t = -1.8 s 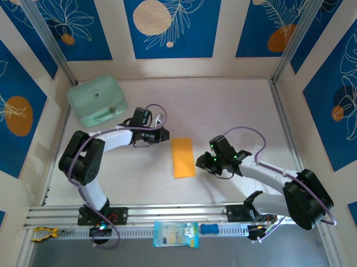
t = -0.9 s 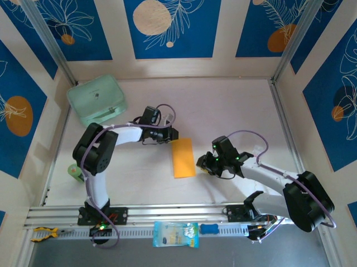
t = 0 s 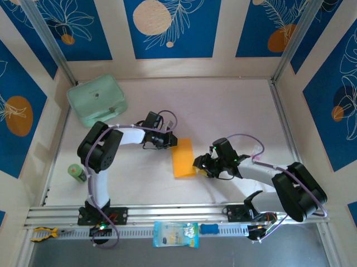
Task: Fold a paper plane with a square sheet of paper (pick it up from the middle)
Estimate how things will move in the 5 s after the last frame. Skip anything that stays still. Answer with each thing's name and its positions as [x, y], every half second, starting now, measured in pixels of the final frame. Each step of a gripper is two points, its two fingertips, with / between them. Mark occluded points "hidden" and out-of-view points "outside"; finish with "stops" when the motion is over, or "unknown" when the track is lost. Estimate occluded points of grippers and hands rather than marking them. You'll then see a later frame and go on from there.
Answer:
orange folded paper: [184, 158] [184, 158] [184, 158] [184, 156] [187, 153] stops
robot's left gripper: [177, 146]/[178, 146] [177, 146]/[178, 146] [177, 146]/[178, 146] [175, 142]/[180, 141] [169, 144]/[175, 143] [182, 157]/[190, 162] [189, 165]/[197, 177] [189, 163]/[195, 172] [192, 167]/[192, 168] [188, 162]/[188, 162] [188, 162]/[188, 162]
robot's right gripper: [194, 165]/[200, 170] [189, 164]/[194, 169] [188, 161]/[191, 164] [191, 160]/[191, 160] [192, 157]/[194, 159] [192, 153]/[193, 155] [192, 152]/[193, 154] [192, 152]/[193, 154] [192, 152]/[195, 154] [201, 153]/[206, 157] [197, 165]/[197, 165]

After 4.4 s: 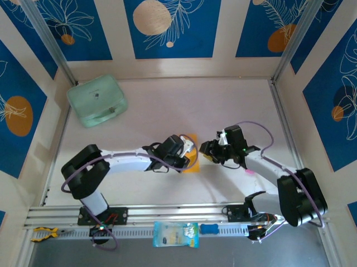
robot's left gripper: [188, 163]/[188, 163] [188, 162]/[188, 162] [188, 163]/[189, 163] [187, 162]/[189, 163] [189, 160]/[190, 160] [187, 159]/[188, 159] [187, 159]/[188, 159] [187, 159]/[187, 159] [186, 158]/[186, 158] [187, 158]/[187, 158] [184, 157]/[184, 157]
robot's right gripper: [200, 150]/[205, 155] [198, 165]/[198, 165] [193, 163]/[193, 163] [192, 162]/[192, 162] [192, 162]/[192, 162] [195, 164]/[195, 164] [194, 165]/[194, 165] [195, 166]/[195, 166] [196, 166]/[197, 166] [192, 164]/[193, 164] [193, 165]/[193, 165]

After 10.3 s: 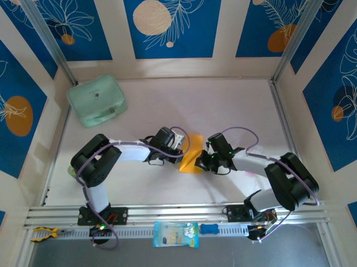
robot's right gripper: [196, 165]/[197, 165] [193, 157]/[193, 157] [190, 154]/[190, 154] [194, 158]/[194, 158] [199, 155]/[199, 155] [204, 153]/[204, 154] [206, 153]/[206, 153] [197, 154]/[197, 155] [192, 155]/[192, 155] [194, 158]/[194, 158] [196, 156]/[196, 156]

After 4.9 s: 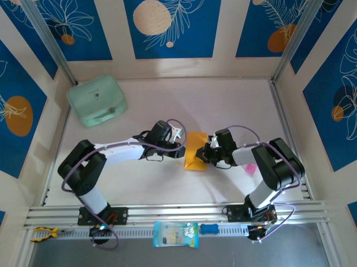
robot's left gripper: [182, 151]/[184, 152] [194, 161]/[195, 161] [195, 165]/[196, 165] [192, 166]/[193, 166] [189, 168]/[190, 169] [186, 171]/[187, 172] [189, 166]/[190, 166] [193, 164]/[194, 164] [190, 167]/[190, 167] stops

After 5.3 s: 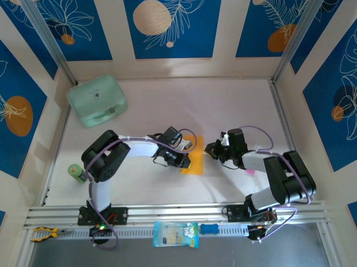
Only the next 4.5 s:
robot's left gripper: [188, 167]/[189, 167] [188, 167]/[188, 167] [193, 162]/[194, 162] [189, 164]/[191, 164] [188, 165]/[190, 165] [190, 156]/[194, 157] [185, 163]/[185, 163] [184, 167]/[184, 167] [184, 167]/[185, 167] [181, 170]/[182, 170]
robot's right gripper: [205, 150]/[205, 150] [197, 157]/[197, 157] [197, 157]/[197, 157] [197, 157]/[197, 157] [196, 156]/[196, 156] [198, 152]/[200, 153] [194, 156]/[194, 157] [192, 155]/[193, 155] stops

